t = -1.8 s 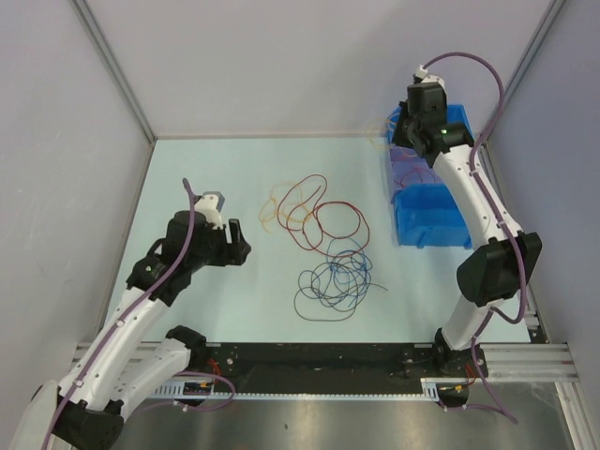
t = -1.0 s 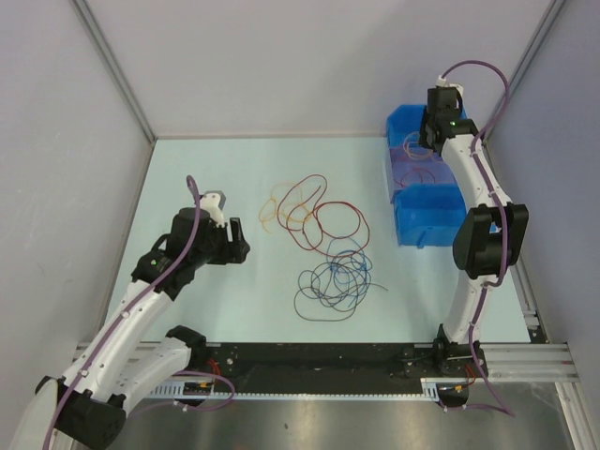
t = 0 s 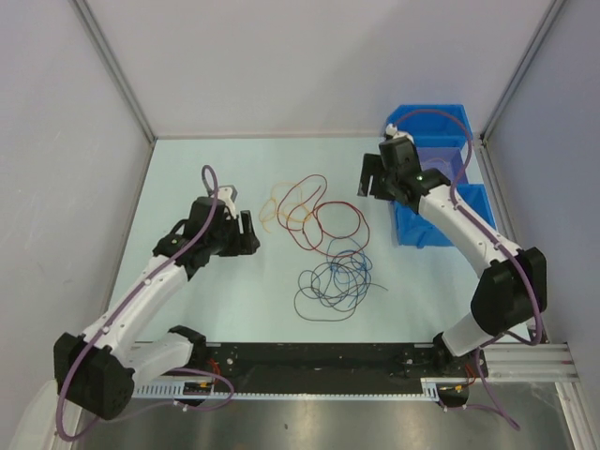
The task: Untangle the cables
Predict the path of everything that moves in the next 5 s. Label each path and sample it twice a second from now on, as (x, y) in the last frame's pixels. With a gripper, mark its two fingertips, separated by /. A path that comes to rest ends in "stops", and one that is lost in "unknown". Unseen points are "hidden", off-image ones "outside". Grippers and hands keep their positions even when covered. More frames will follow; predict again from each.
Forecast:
yellow-orange cable: (285, 206) (285, 206) (285, 206) (285, 206) (287, 206) (290, 199) (286, 163) (295, 219) (298, 238) stops
robot's left gripper: (236, 244)/(258, 243) (261, 216)/(280, 212) (267, 196)/(282, 192) (264, 195)/(276, 192) (273, 192)/(273, 192) (274, 176)/(274, 176) (279, 87)/(279, 87) (236, 73)/(251, 78) (255, 203)/(279, 200) (276, 229)/(300, 233) (281, 244)/(302, 250)
robot's right gripper: (360, 189)/(386, 193) (347, 230)/(372, 231) (356, 242)/(381, 242) (357, 243)/(382, 243) (359, 246)/(384, 246) (359, 245)/(384, 245) (359, 229)/(383, 228) (361, 213)/(384, 210) (364, 222)/(388, 222) stops

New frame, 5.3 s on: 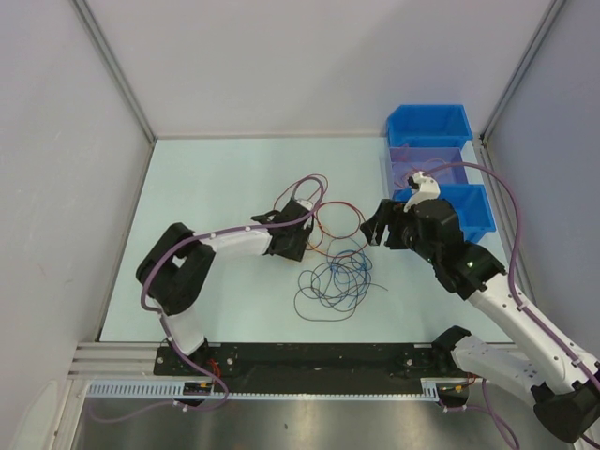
yellow-orange cable: (298, 238) (299, 238) (293, 226) (285, 229) (280, 240) (280, 246) (282, 249) (289, 240) (314, 214) (359, 175) (396, 151)
robot's left gripper: (284, 251)/(299, 256) (294, 251)/(294, 251) (287, 233)/(287, 233) (282, 229)/(282, 229) (283, 237)/(283, 237) (285, 241)/(285, 241) (286, 243)/(286, 243) (256, 236)/(283, 250) (234, 243)/(265, 253) stops
robot's right gripper: (362, 226)/(388, 226) (362, 227)/(388, 227) (357, 227)/(381, 227) (323, 229)/(345, 230) (295, 228)/(313, 233) (283, 228)/(299, 237) (284, 237)/(285, 238) (293, 233)/(293, 233) (320, 200)/(320, 200) (371, 158)/(371, 158) (402, 135)/(402, 135)

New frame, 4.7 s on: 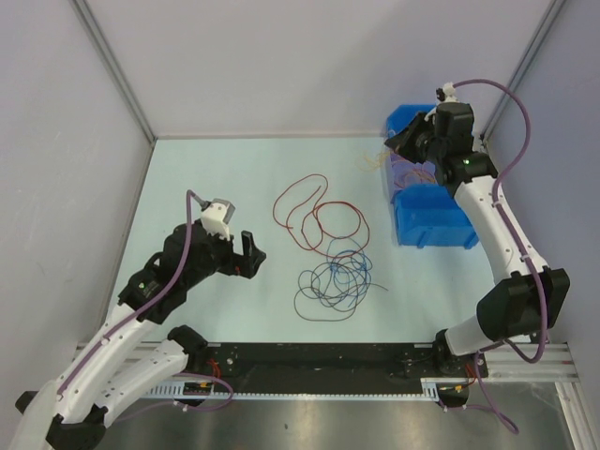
yellow-orange cable: (380, 159) (408, 144) (421, 140) (422, 169) (419, 174) hidden hidden (419, 174) stops
robot's left gripper: (234, 245)/(264, 254) (233, 244)/(264, 253) (232, 244)/(262, 252) (231, 243)/(261, 251) (231, 243)/(262, 250) (238, 247)/(268, 254) (246, 248)/(275, 252) (239, 236)/(269, 241) (234, 249)/(264, 254) stops
robot's right gripper: (387, 143)/(387, 143) (412, 128)/(412, 128) (430, 120)/(430, 120) (428, 113)/(451, 127) (424, 125)/(447, 139) (393, 171)/(419, 182) (342, 216)/(369, 218) (317, 221)/(340, 219) (311, 218)/(326, 214) (315, 222)/(325, 219) (318, 225)/(324, 223)

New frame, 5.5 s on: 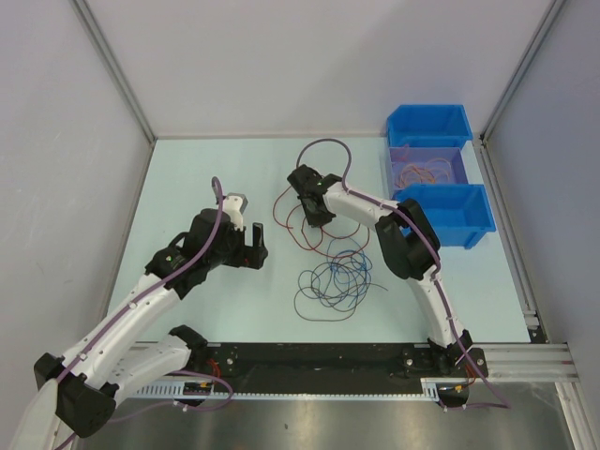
red cable: (337, 228) (336, 227) (336, 227) (331, 219) (325, 182) (337, 169) (356, 166) (370, 145) (385, 122) (393, 86) (437, 80)
robot's left gripper: (235, 247)/(266, 252) (235, 247)/(265, 252) (235, 246)/(265, 252) (234, 246)/(265, 251) (238, 244)/(268, 249) (268, 225)/(294, 229) (263, 230)/(291, 235) (233, 247)/(263, 253) (228, 246)/(259, 253) (220, 243)/(251, 247) (219, 242)/(251, 247)
robot's right gripper: (319, 225)/(322, 224) (320, 225)/(322, 224) (322, 225)/(322, 225) (320, 193)/(320, 193) (312, 137)/(312, 137) (341, 99)/(341, 99) (349, 116)/(349, 116) (373, 88)/(373, 88) (385, 57)/(385, 57) (398, 12)/(398, 12) (448, 36)/(448, 36)

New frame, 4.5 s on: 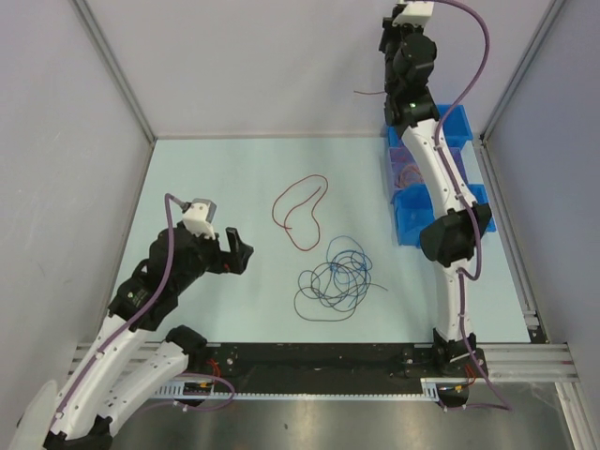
red cable: (394, 84) (438, 80) (436, 97) (432, 99) (432, 96) (443, 108) (438, 116) (430, 118) stops
robot's right gripper: (399, 12)/(399, 12) (448, 36)/(448, 36) (434, 73)/(434, 73) (411, 85)/(411, 85) (412, 84)/(412, 84) (438, 102)/(438, 102) (419, 121)/(419, 121) (413, 118)/(418, 124) (420, 112)/(427, 121) (423, 102)/(432, 110) (384, 143)/(397, 147)

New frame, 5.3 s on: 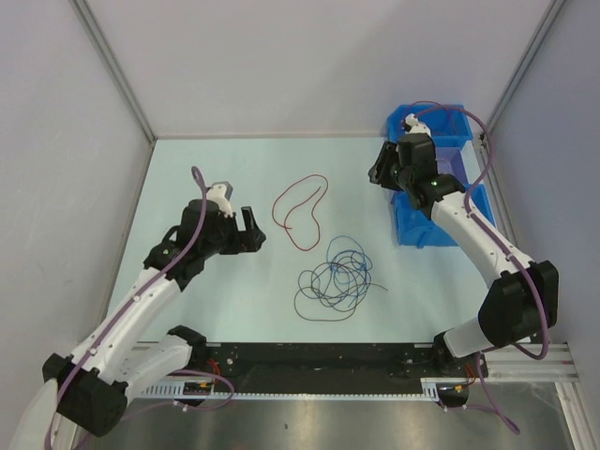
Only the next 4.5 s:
robot's left gripper: (235, 238)/(264, 236) (258, 219)/(283, 216) (270, 221)/(293, 218) (274, 224)/(292, 222) (274, 224)/(290, 221) (284, 225)/(287, 225) (281, 229)/(281, 229) (277, 200)/(277, 200) (251, 224)/(251, 224) (238, 245)/(238, 245)
robot's right gripper: (371, 172)/(384, 176) (363, 210)/(375, 212) (367, 227)/(379, 229) (369, 235)/(381, 237) (371, 239)/(383, 241) (379, 237)/(391, 239) (380, 236)/(392, 238) (348, 230)/(362, 232) (336, 208)/(350, 212) (329, 193)/(341, 196)

